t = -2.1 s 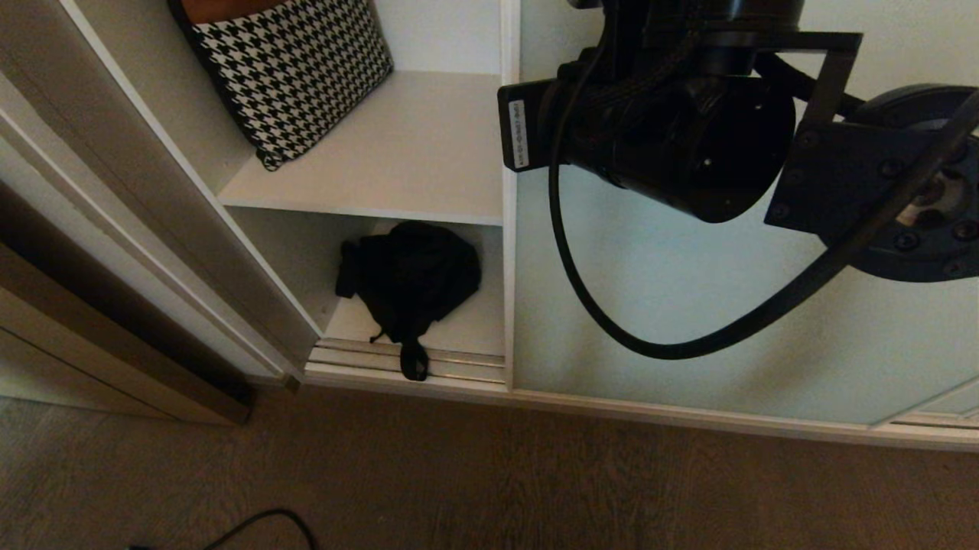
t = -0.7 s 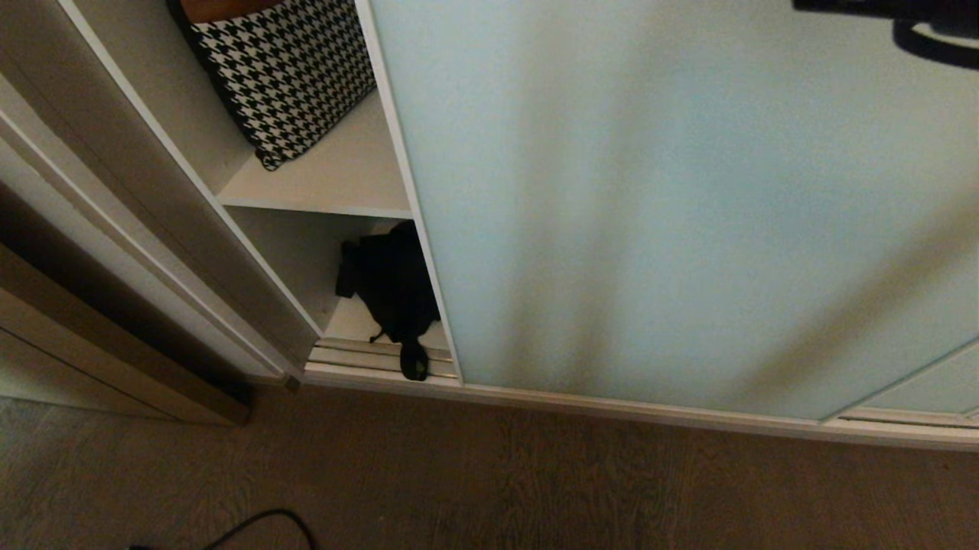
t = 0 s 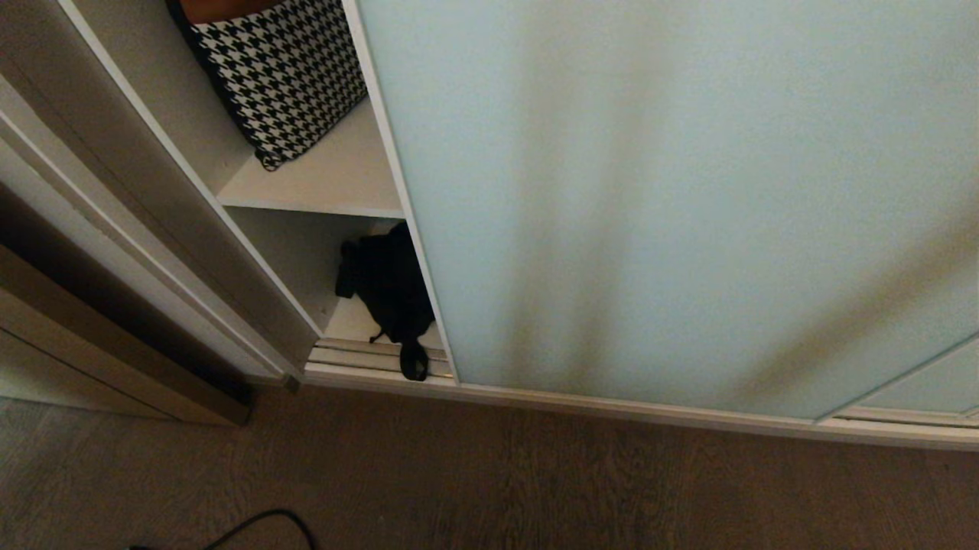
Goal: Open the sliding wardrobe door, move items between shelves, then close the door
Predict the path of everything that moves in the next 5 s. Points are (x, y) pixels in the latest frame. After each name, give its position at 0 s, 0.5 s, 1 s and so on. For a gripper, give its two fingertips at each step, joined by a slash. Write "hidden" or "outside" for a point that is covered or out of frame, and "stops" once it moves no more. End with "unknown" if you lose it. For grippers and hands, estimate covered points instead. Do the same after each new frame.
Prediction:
pale blue sliding wardrobe door: (678, 189) (678, 189) (678, 189) (678, 189) (678, 189) (678, 189) (675, 189) (666, 188) (645, 184) (624, 180) (610, 178)

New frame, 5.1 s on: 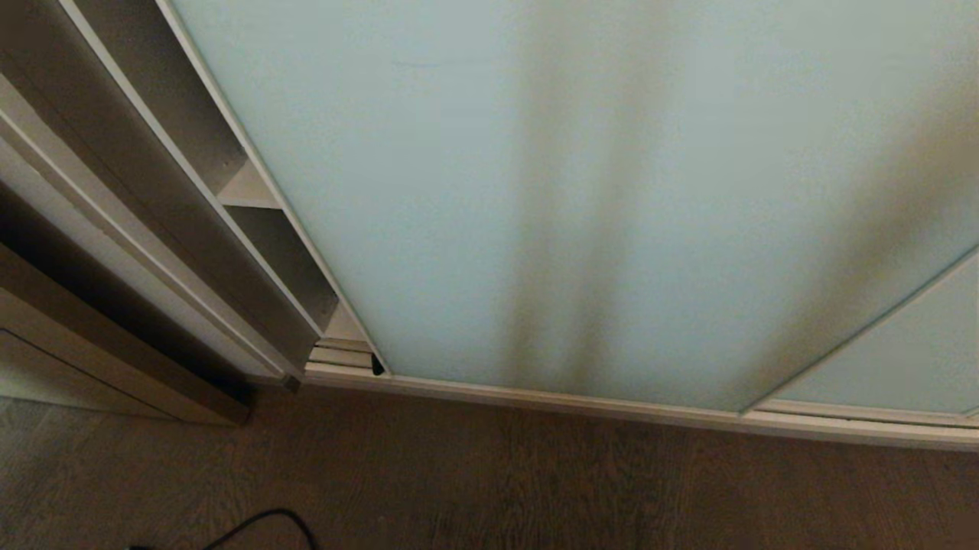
pale blue sliding wardrobe door: (607, 177) (604, 176) (604, 176) (603, 176) (603, 176) (596, 175) (592, 174) (592, 174) (591, 174) (588, 173) (578, 172)

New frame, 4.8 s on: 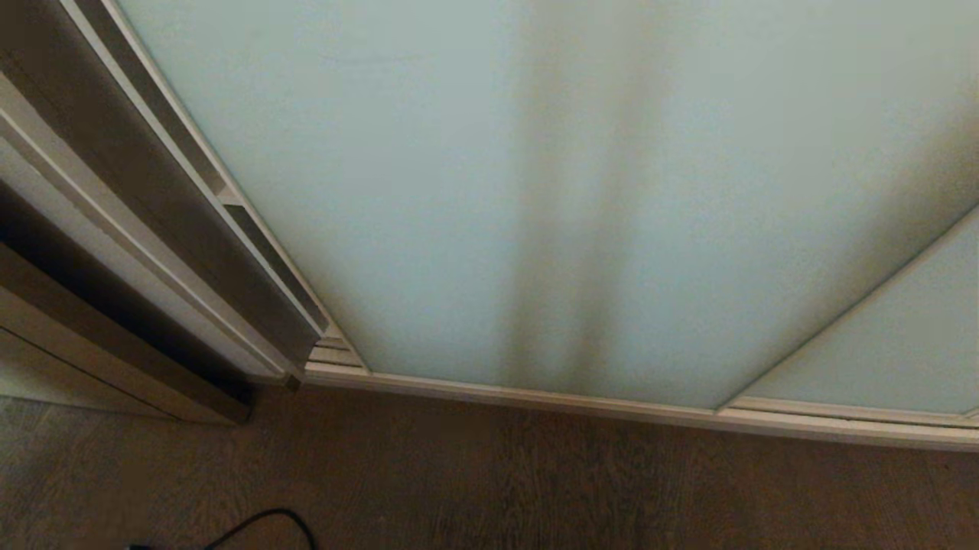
pale blue sliding wardrobe door: (581, 173) (574, 171) (574, 171) (574, 171) (574, 171) (574, 171) (566, 170) (547, 167) (531, 165) stops
robot gripper: outside outside outside outside outside outside outside (962, 182)/(967, 174) (951, 197)/(956, 189) (964, 206)/(969, 199) outside

